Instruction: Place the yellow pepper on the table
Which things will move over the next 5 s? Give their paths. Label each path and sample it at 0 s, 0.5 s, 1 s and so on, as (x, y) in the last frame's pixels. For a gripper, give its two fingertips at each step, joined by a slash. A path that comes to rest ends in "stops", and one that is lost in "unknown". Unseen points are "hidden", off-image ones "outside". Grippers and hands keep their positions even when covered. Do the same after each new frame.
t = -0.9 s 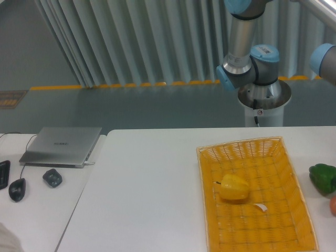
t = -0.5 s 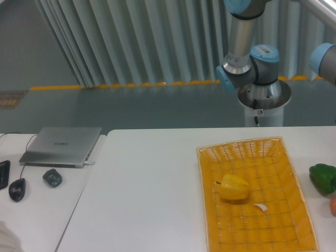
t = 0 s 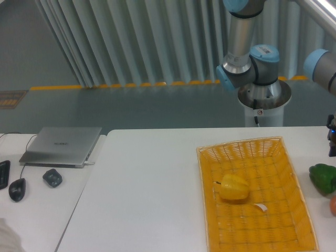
gripper: outside/(332, 157) (309, 177)/(304, 155) (277, 177)/(277, 154) (248, 179)/(248, 157) (234, 187)/(233, 165) (238, 184)/(237, 162) (240, 182)/(238, 161) (242, 189)/(241, 167) (238, 192)/(238, 169) (239, 200)/(239, 177) (246, 200)/(245, 183)

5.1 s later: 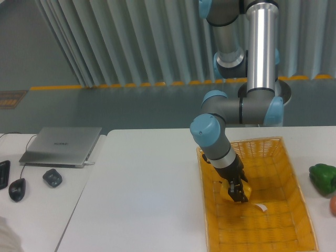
yellow bell pepper: (235, 190) (237, 181) (273, 168) hidden hidden hidden hidden hidden hidden hidden hidden
gripper: (246, 199)/(246, 184) (246, 192)/(245, 180) (287, 175)/(284, 163) outside outside outside outside outside outside outside outside

